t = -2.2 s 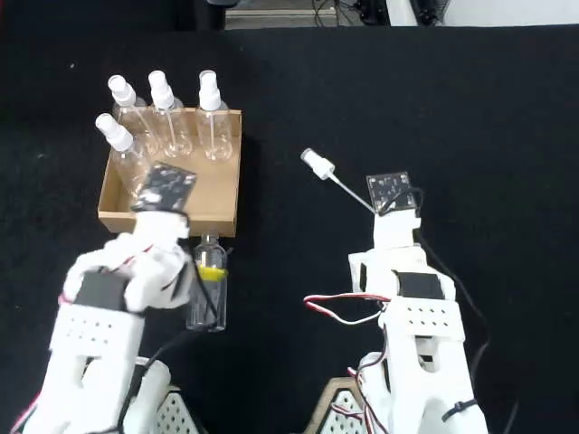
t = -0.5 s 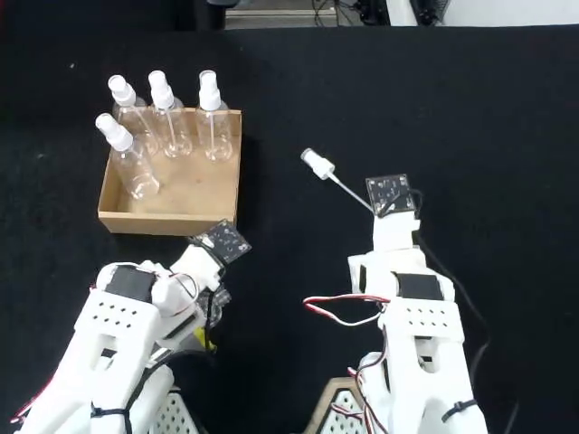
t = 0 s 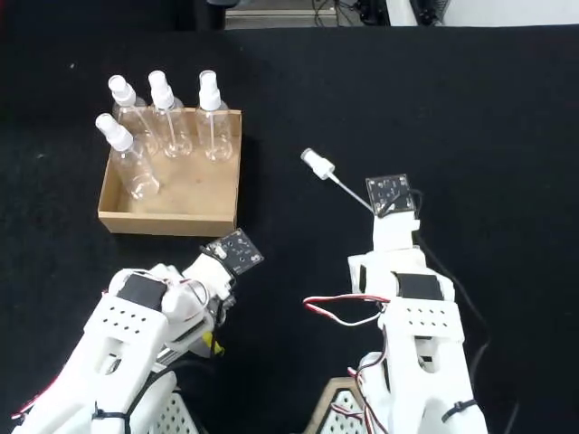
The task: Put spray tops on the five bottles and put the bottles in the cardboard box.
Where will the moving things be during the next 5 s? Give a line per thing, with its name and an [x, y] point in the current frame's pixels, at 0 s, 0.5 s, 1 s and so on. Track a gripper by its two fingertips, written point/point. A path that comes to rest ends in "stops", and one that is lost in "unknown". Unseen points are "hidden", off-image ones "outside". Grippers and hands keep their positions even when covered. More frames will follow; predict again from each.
clear plastic bottle: [199, 325] [201, 307] [204, 303] stops
white spray top with tube: [335, 179] [335, 179] [335, 179] hidden hidden [327, 175] [326, 177] [323, 180] hidden [329, 208] [349, 206]
left gripper: [188, 313]/[223, 351] [195, 286]/[226, 316] [199, 282]/[230, 312] stops
right gripper: [376, 278]/[393, 276] [378, 253]/[398, 250] [348, 197]/[375, 188] [335, 194]/[362, 184] [321, 191]/[349, 180] [346, 190]/[375, 183] [349, 193]/[377, 187] [320, 189]/[349, 179] [312, 187]/[334, 177] [325, 192]/[344, 183] [348, 210]/[366, 204]

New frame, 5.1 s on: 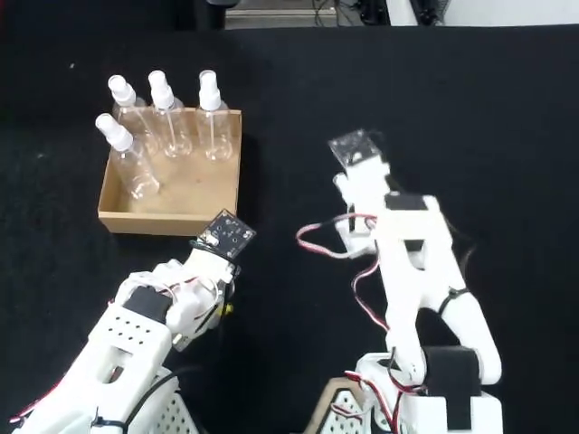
clear plastic bottle: [206, 300] [206, 300] [206, 300] [204, 306] [203, 255] [200, 201] [229, 194] [257, 200] [262, 203] stops
white spray top with tube: [353, 206] hidden hidden [398, 192] [369, 154] [302, 95] [312, 65] [373, 72] [402, 83] [393, 86] [376, 90]
left gripper: [201, 279]/[232, 308] [201, 279]/[232, 308] [201, 279]/[232, 308] [199, 286]/[230, 316] [191, 234]/[231, 254] [185, 181]/[228, 191] [213, 174]/[261, 192] [237, 177]/[290, 202] [243, 178]/[296, 203] [248, 181]/[299, 206] [248, 181]/[299, 206]
right gripper: [352, 213]/[371, 208] [337, 191]/[364, 183] [340, 195]/[358, 188] [371, 160]/[389, 155] [355, 115]/[380, 109] [286, 52]/[319, 45] [297, 24]/[340, 14] [365, 30]/[415, 28] [400, 38]/[451, 41] [393, 41]/[443, 45] [373, 45]/[423, 48]

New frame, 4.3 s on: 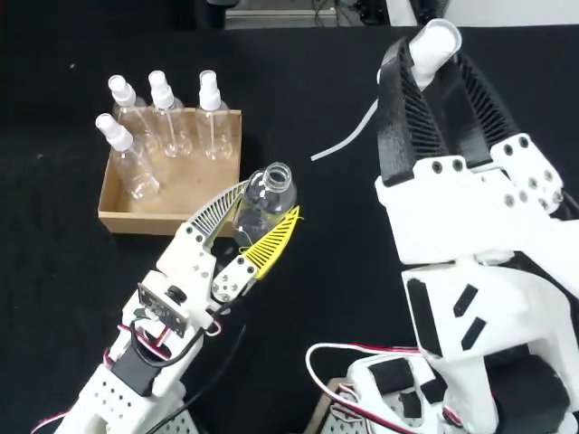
white spray top with tube: [400, 85] [383, 89] [365, 93] [351, 97] [339, 102] [327, 107] [320, 108] [317, 108] [314, 108] [292, 110] [278, 168]
right gripper: [401, 39]/[451, 43] [381, 43]/[431, 46] [361, 47]/[411, 49] [344, 54]/[393, 53] [329, 64]/[378, 57] [314, 73]/[363, 62] [305, 77]/[353, 63] [300, 77]/[347, 62] [295, 77]/[341, 62] [269, 80]/[311, 64] [264, 92]/[308, 64]

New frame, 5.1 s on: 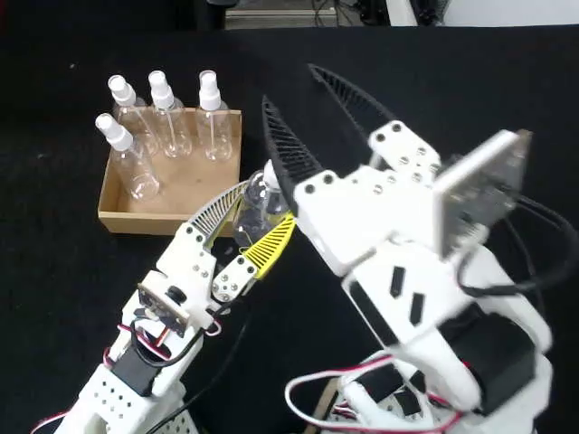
clear plastic bottle: [263, 207] [264, 207] [261, 205] [246, 197] [200, 185] [120, 188] hidden hidden hidden hidden hidden
white spray top with tube: [276, 183] [277, 182] [274, 179] [258, 168] [210, 149] [119, 146] hidden hidden hidden hidden hidden
left gripper: [248, 181]/[299, 206] [248, 181]/[299, 206] [244, 179]/[295, 204] [226, 173]/[280, 192] [184, 165]/[233, 175] [100, 180]/[147, 175] outside outside outside outside outside
right gripper: [264, 95]/[308, 64] [333, 80]/[379, 61] [392, 105]/[436, 107] [381, 195]/[419, 179] [362, 197]/[394, 196] stops

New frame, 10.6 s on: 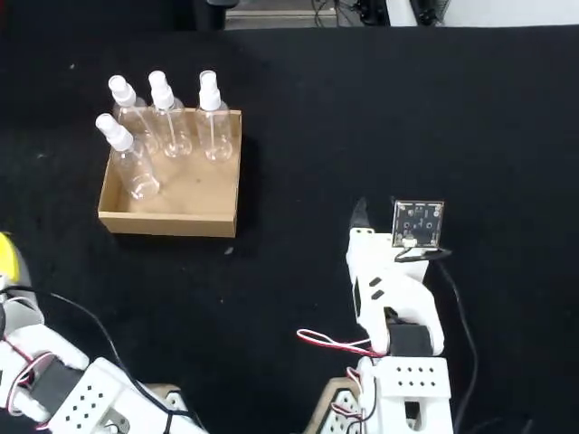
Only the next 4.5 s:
left gripper: [0, 262]/[2, 232] outside outside outside outside outside outside outside outside [92, 149]/[150, 142]

